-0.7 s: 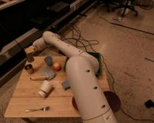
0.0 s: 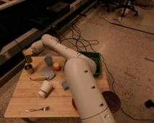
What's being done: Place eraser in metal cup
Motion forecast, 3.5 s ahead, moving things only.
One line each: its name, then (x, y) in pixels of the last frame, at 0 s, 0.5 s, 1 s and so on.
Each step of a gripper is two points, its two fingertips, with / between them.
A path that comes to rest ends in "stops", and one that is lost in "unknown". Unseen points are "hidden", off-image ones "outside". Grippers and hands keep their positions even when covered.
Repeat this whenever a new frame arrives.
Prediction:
dark eraser: (29, 60) (28, 62) (27, 64) (27, 65) (28, 66) stops
robot's right gripper: (26, 51)/(27, 51) (24, 53)/(24, 52) (23, 54)/(23, 54) (23, 56)/(23, 55) (23, 57)/(24, 56) (22, 59)/(25, 55) (20, 62)/(27, 53) (20, 62)/(27, 53)

